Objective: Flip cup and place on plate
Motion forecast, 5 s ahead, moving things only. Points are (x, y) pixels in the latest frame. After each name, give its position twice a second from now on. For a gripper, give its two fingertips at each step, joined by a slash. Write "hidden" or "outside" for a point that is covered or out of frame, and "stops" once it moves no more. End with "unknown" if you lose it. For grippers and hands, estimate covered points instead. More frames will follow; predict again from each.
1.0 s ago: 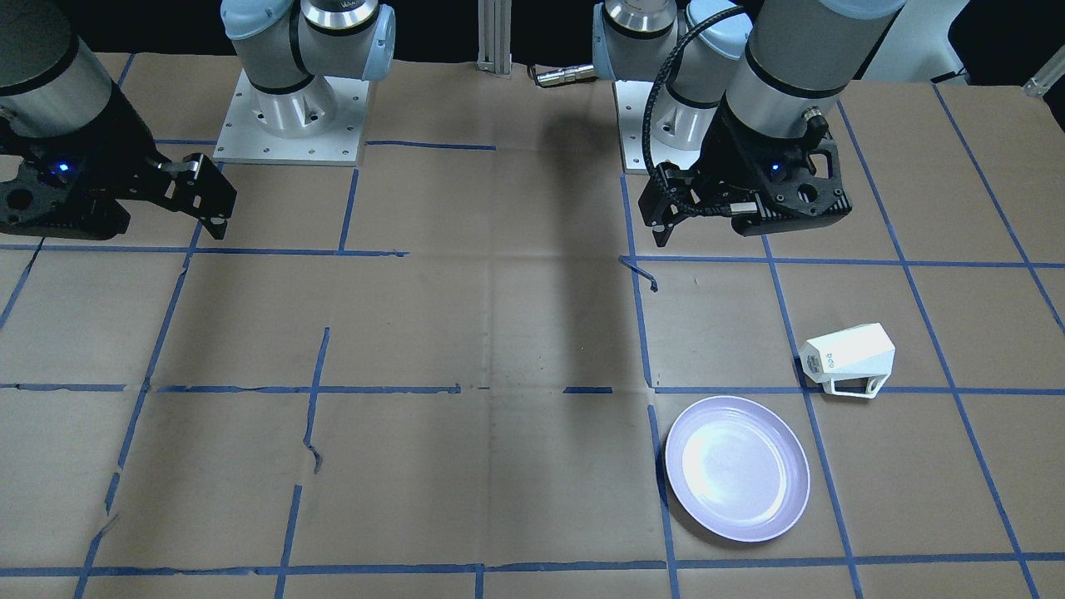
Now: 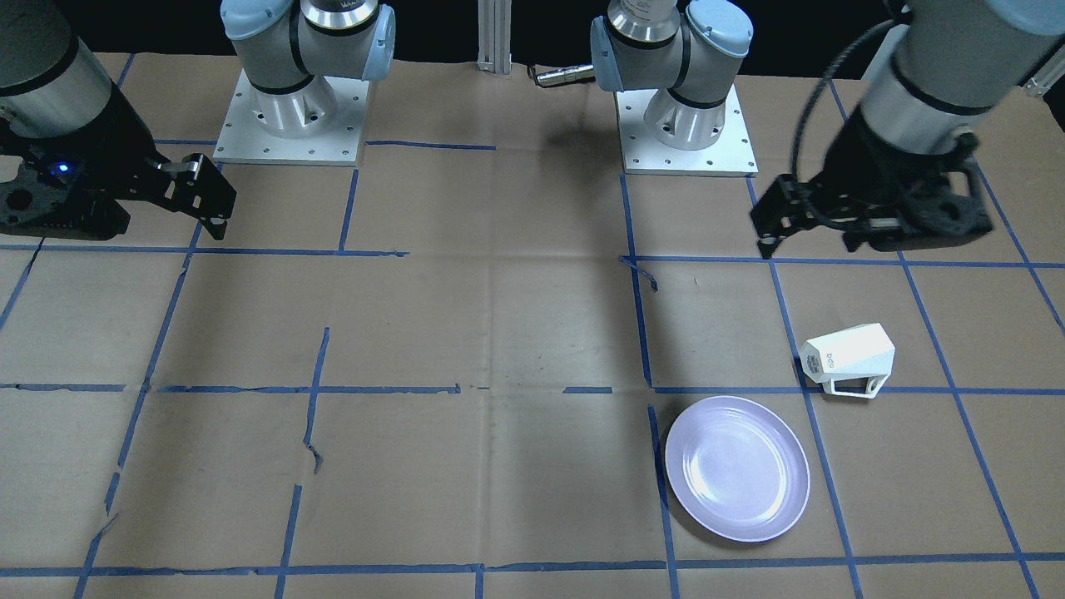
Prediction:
white faceted cup with handle: (849, 358) (849, 358) (849, 358) (849, 358) (849, 358) (849, 358) (849, 358) (870, 345) (898, 328) (903, 327) (896, 334)
robot's left gripper: (839, 245)/(762, 252) (1020, 249)/(947, 248) (1056, 247)/(994, 238) (1002, 289)/(977, 269) (929, 331)/(937, 305) (887, 351)/(909, 326) (872, 359)/(893, 339) (873, 352)/(876, 349) (914, 327)/(915, 326) (954, 291)/(955, 290) (918, 324)/(918, 323)

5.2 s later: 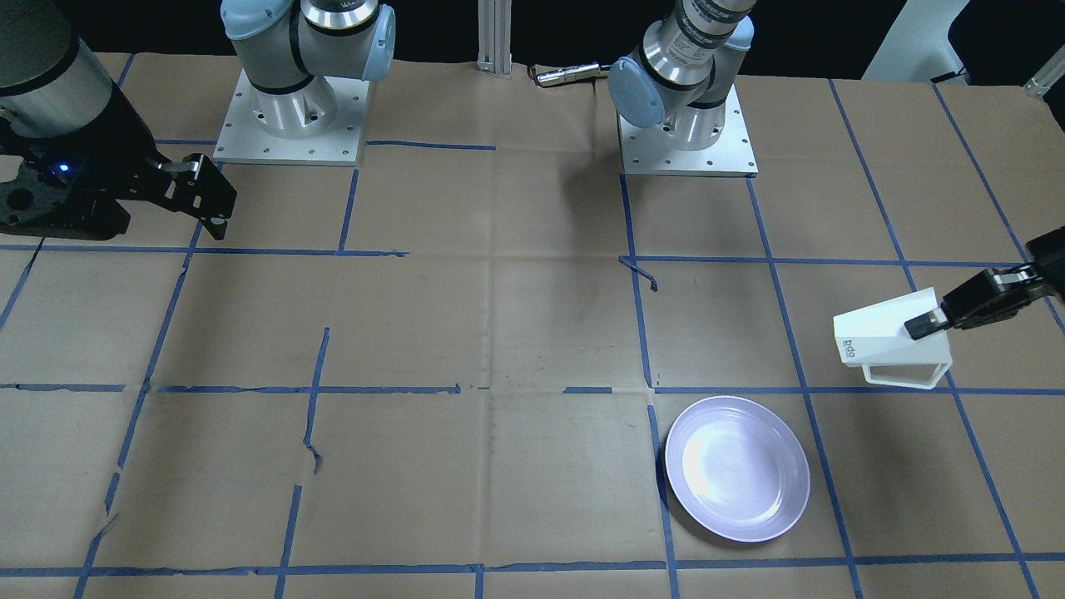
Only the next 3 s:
white faceted cup with handle: (894, 336) (829, 389) (779, 430) (769, 438) (758, 446) (749, 453) (749, 453)
robot's left gripper: (888, 345)/(887, 345) (807, 387)/(804, 387) (745, 426)/(741, 426) (726, 456)/(723, 456) (731, 453)/(718, 453) (773, 383)/(703, 385) (753, 268)/(678, 267)

